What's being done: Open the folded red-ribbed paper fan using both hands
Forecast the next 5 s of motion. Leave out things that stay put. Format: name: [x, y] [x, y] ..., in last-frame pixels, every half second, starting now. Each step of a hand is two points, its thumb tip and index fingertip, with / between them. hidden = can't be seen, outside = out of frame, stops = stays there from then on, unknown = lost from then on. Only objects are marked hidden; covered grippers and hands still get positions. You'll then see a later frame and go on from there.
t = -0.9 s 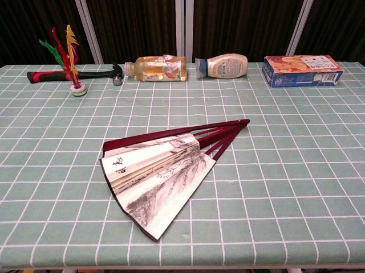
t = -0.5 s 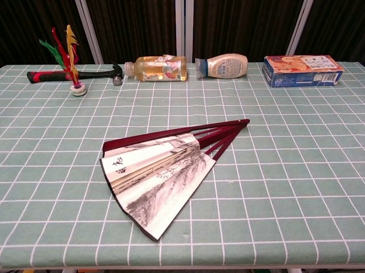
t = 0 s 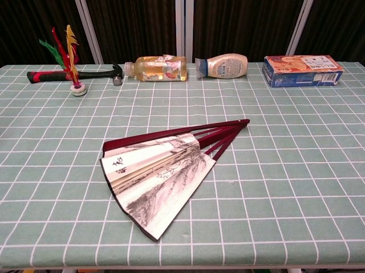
red-ribbed paper fan: [161, 172] [161, 172] [161, 172] [161, 172] [161, 173] [161, 174] [160, 174] [157, 162] [120, 113] [123, 75] [120, 38]
left robot hand: outside [89, 102]/[102, 86] [117, 116]/[125, 104] [152, 133]/[156, 123] [167, 138]/[169, 126] [175, 140]/[173, 130] [176, 137]/[171, 128] [175, 122]/[168, 113] [157, 74]/[145, 63] outside outside

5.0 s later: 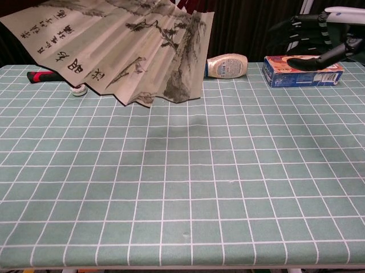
red-ribbed paper fan: [120, 38] [127, 33] [121, 24] [127, 7] [145, 13] [164, 22] [182, 36] [181, 68] [186, 91] [202, 107] [207, 125]
left robot hand: outside outside outside outside outside [106, 11]/[79, 5] [103, 63]/[77, 53] [101, 95]/[90, 86] [94, 116]/[98, 103] [87, 130]/[99, 101] [81, 118]/[92, 84]
right robot hand: [288, 61]/[270, 31] [224, 52]/[222, 26] [210, 45]/[214, 27] [210, 35]/[220, 24] [236, 14]/[247, 9] [277, 1]/[279, 0] [294, 4]/[293, 0] [293, 36]/[287, 26] [292, 64]/[284, 58] [301, 86]/[289, 79] [306, 131]/[282, 89]

